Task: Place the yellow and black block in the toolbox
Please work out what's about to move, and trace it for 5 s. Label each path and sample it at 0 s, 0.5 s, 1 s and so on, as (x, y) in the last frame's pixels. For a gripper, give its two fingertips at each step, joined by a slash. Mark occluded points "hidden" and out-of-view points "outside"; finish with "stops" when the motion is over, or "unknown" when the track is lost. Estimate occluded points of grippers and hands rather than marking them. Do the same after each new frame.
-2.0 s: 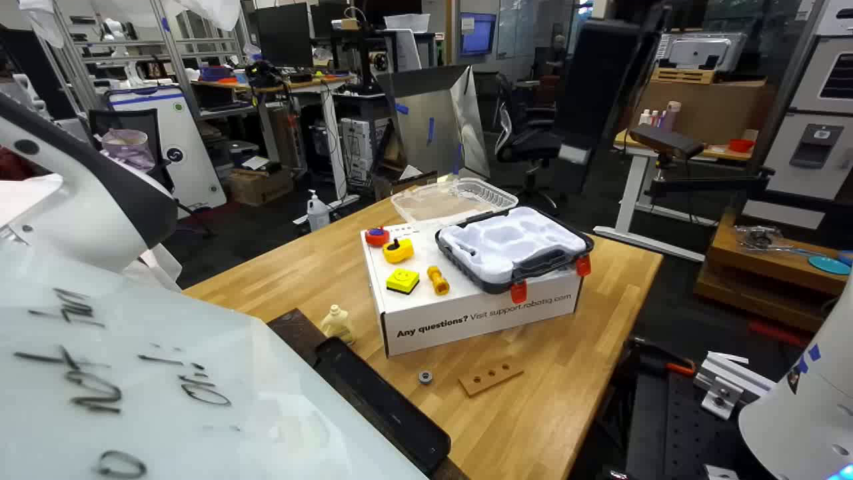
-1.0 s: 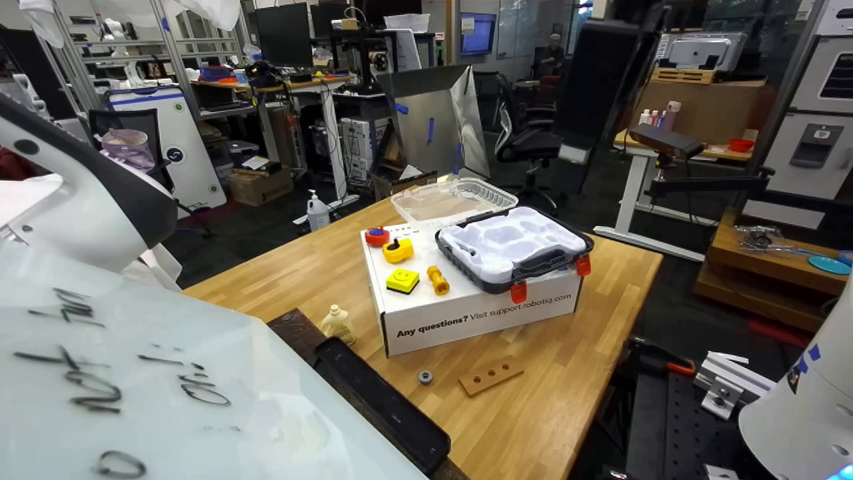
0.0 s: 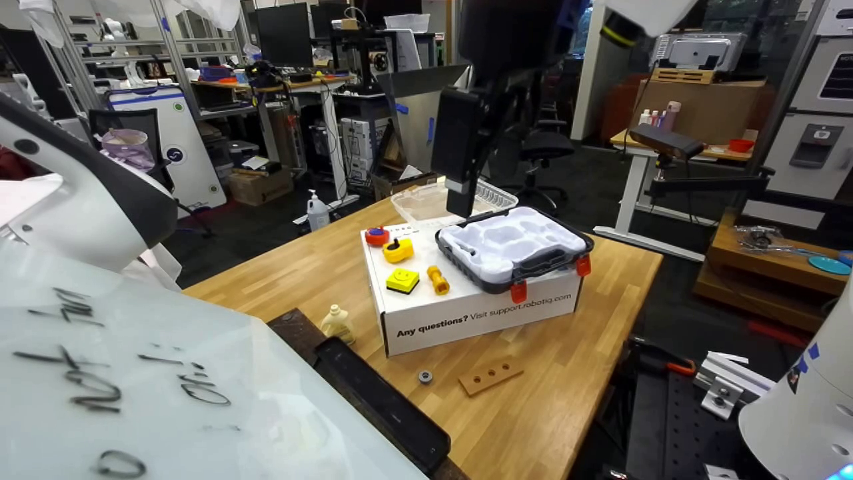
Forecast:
gripper: (501, 175)/(461, 211) (501, 174)/(461, 210) (488, 169)/(447, 201) (466, 187)/(424, 214) (461, 187)/(419, 213) (451, 185)/(408, 207) (435, 199)/(398, 221) (425, 199)/(390, 223) (425, 200)/(391, 224) (429, 215)/(397, 241) (416, 233)/(387, 257)

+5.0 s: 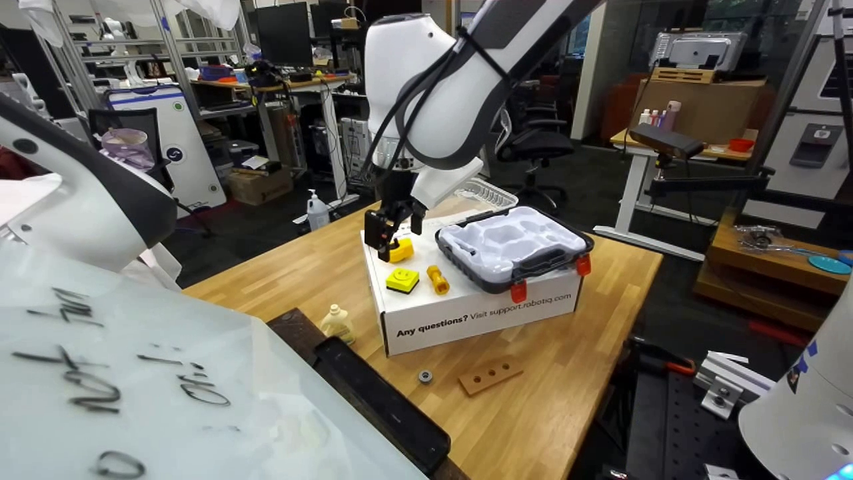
gripper: (416, 233)/(387, 257) (409, 235)/(379, 259) (406, 238)/(377, 262) (417, 256)/(390, 281) (408, 260)/(382, 285) (403, 264)/(377, 288) (400, 263)/(374, 287) (404, 266)/(379, 290) (412, 263)/(387, 287) stops

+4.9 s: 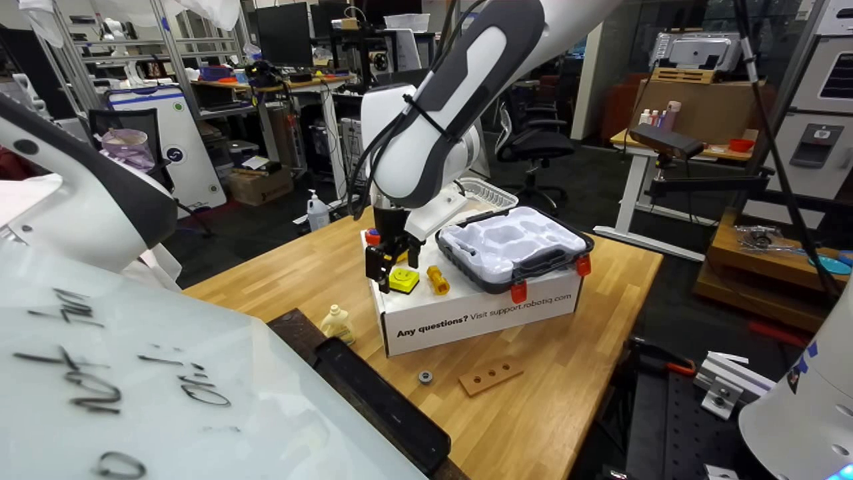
yellow and black block: (403, 281) (401, 282) (395, 274) (400, 254) (425, 241) (455, 230) (478, 225) (493, 226) (506, 230) (505, 230) (498, 227)
gripper: (413, 267)/(387, 289) (409, 276)/(393, 289) (404, 269)/(389, 282) (404, 248)/(388, 259) (439, 227)/(421, 235) (465, 227)/(445, 233) (489, 223)/(468, 228) (504, 223)/(483, 228) (518, 228)/(497, 233) (517, 229)/(496, 233) (508, 226)/(487, 230)

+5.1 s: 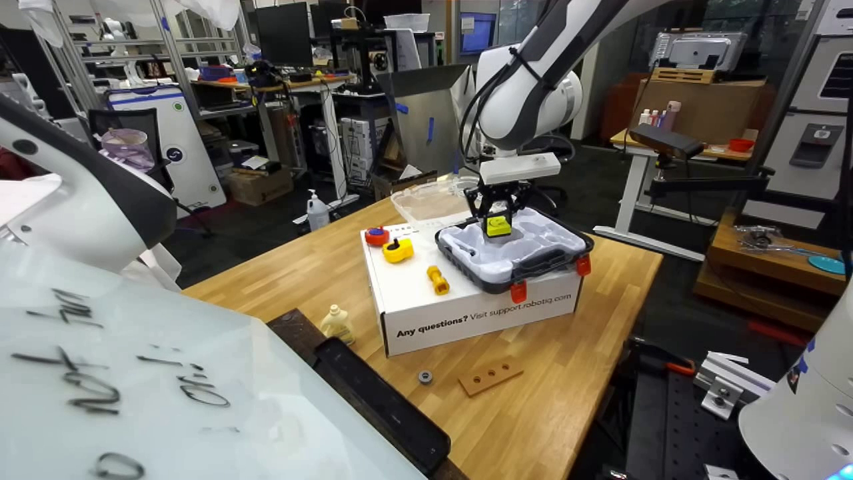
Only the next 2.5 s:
gripper: (507, 226)/(486, 230) (507, 226)/(486, 230) (514, 226)/(479, 232) (508, 227)/(469, 233) (521, 212)/(479, 217) (557, 207)/(516, 210)

